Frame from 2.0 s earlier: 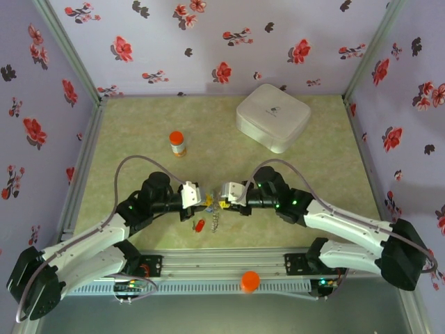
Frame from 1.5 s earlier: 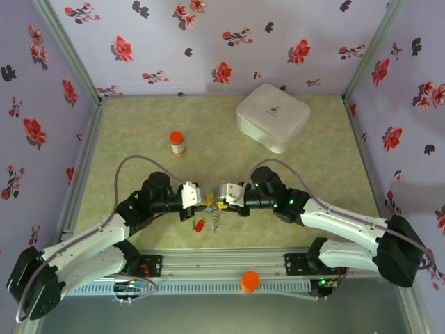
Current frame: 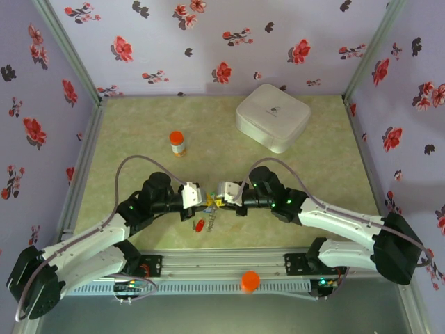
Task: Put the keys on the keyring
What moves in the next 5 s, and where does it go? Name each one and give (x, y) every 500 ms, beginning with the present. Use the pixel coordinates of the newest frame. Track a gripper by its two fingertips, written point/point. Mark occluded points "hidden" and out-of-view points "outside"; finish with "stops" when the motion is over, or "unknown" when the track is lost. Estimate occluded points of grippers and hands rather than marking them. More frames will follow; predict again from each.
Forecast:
large metal keyring holder: (212, 211) (216, 212) (217, 212) (217, 212) (213, 208) (211, 197) (199, 185) (191, 177) (193, 175) (195, 177) (199, 184)
key with blue tag: (210, 208) (211, 209) (210, 209) (209, 209) (207, 209) (204, 202) (193, 193) (185, 187) (185, 188) (187, 189) (188, 190)
key with red tag: (198, 225) (198, 225) (198, 225) (198, 225) (198, 225) (198, 225) hidden hidden hidden hidden (220, 223)
robot's left gripper: (212, 201)/(213, 201) (213, 196)/(214, 201) (214, 200)/(214, 200) (214, 197)/(214, 201) (213, 198)/(213, 198) (205, 183)/(205, 183) (185, 168)/(186, 168) (181, 167)/(182, 167) (181, 167)/(182, 167) (183, 168)/(183, 168) (190, 175)/(190, 175)
robot's right gripper: (216, 202)/(216, 198) (216, 201)/(216, 200) (216, 201)/(216, 200) (216, 201)/(217, 201) (217, 201)/(219, 190) (232, 181)/(239, 174) (213, 219)/(219, 208) (195, 234)/(194, 223) (196, 237)/(195, 230) (198, 228)/(198, 228) (220, 217)/(220, 216)

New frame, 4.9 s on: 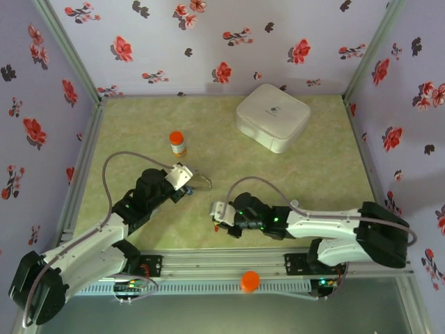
large metal keyring holder: (197, 180) (207, 198) (211, 206) stops
key with blue tag: (188, 190) hidden hidden hidden hidden hidden hidden hidden hidden (209, 202) (210, 204)
key with red tag: (216, 227) (235, 206) (229, 199) (216, 201) stops
robot's left gripper: (188, 173)/(188, 173) (201, 188)/(202, 188) (208, 199)/(208, 199) stops
robot's right gripper: (216, 220)/(216, 219) (235, 200)/(236, 200) (228, 193)/(229, 193) (216, 196)/(216, 195) (213, 197)/(213, 197) (212, 198)/(212, 197) (211, 198)/(211, 197) (212, 196)/(212, 195) (215, 194)/(216, 194) (216, 194)/(217, 194) (222, 195)/(227, 185)

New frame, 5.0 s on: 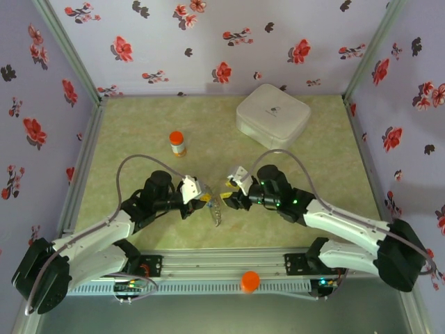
robot's right gripper: (222, 195)/(227, 185) (219, 201)/(220, 192) (215, 202)/(216, 195) (214, 199)/(214, 199) (215, 199)/(215, 199) (216, 202)/(217, 195) (220, 201)/(222, 193) (217, 199)/(218, 196) (218, 200)/(219, 199) (215, 204)/(215, 203) (218, 204)/(219, 196)

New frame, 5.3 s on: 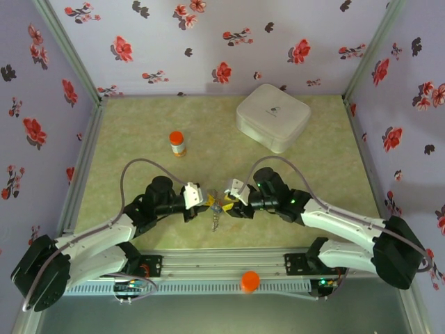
robot's right gripper: (224, 207)/(226, 200) (220, 202)/(221, 196) (220, 203)/(220, 202) (222, 202)/(222, 202) (221, 204)/(222, 202) (218, 201)/(219, 196) (216, 200)/(217, 200) (218, 203)/(218, 203) (215, 203)/(215, 202) (219, 200)/(220, 194) (217, 201)/(217, 196)

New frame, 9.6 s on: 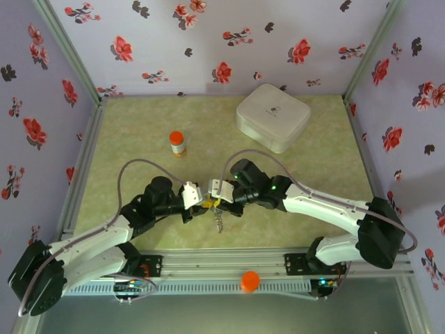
key with red tag: (217, 207) (217, 206) (218, 205) (218, 205) (217, 205) (216, 207) (217, 205) (217, 204) (215, 203) (215, 200) (215, 197)
robot's left gripper: (212, 199)/(213, 204) (214, 201)/(214, 201) (214, 200)/(215, 201) (214, 199)/(214, 200) (212, 198)/(213, 202) (212, 201)/(213, 202) (213, 201)/(214, 202) (214, 198)/(214, 199) (213, 196)/(214, 197) (213, 195)/(213, 196) (212, 192)/(213, 192)
robot's right gripper: (216, 204)/(216, 203) (221, 202)/(222, 195) (220, 201)/(221, 195) (218, 200)/(218, 198) (217, 201)/(217, 200) (215, 203)/(215, 203) (220, 203)/(221, 198) (217, 200)/(217, 200) (216, 203)/(217, 198) (218, 205)/(221, 195) (214, 202)/(216, 196)

